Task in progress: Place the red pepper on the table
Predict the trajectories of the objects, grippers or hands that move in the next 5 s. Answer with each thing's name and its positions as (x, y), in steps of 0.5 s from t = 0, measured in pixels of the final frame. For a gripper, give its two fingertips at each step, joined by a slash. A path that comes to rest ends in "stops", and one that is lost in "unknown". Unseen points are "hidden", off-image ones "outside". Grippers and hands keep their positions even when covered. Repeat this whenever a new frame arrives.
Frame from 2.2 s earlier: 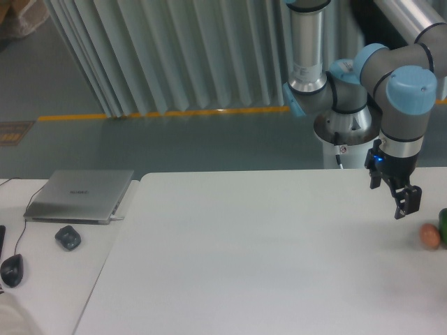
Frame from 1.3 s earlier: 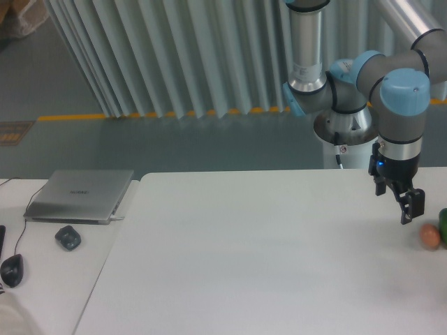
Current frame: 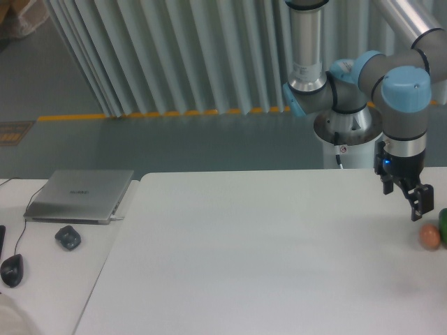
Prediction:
gripper: (415, 218)/(388, 194) outside/(432, 193) outside outside outside outside outside outside outside outside outside

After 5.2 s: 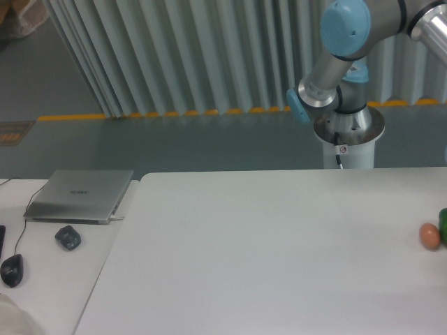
red bell pepper: hidden hidden hidden hidden hidden hidden hidden hidden (421, 241) (395, 250) (376, 266)
gripper: outside outside outside outside outside outside outside outside outside/(439, 235) (395, 253)/(388, 247) (383, 268)/(377, 263)

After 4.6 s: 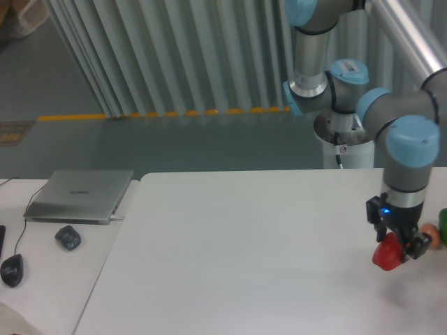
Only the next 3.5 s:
red bell pepper: (390, 252) (374, 267) (369, 273) (373, 270) (377, 269) stops
gripper: (394, 255)/(388, 249) (382, 269)/(376, 264) (377, 274)/(371, 267) (386, 279)/(369, 262) (400, 277)/(368, 252) (427, 267)/(390, 244) outside/(433, 243) outside/(436, 242)

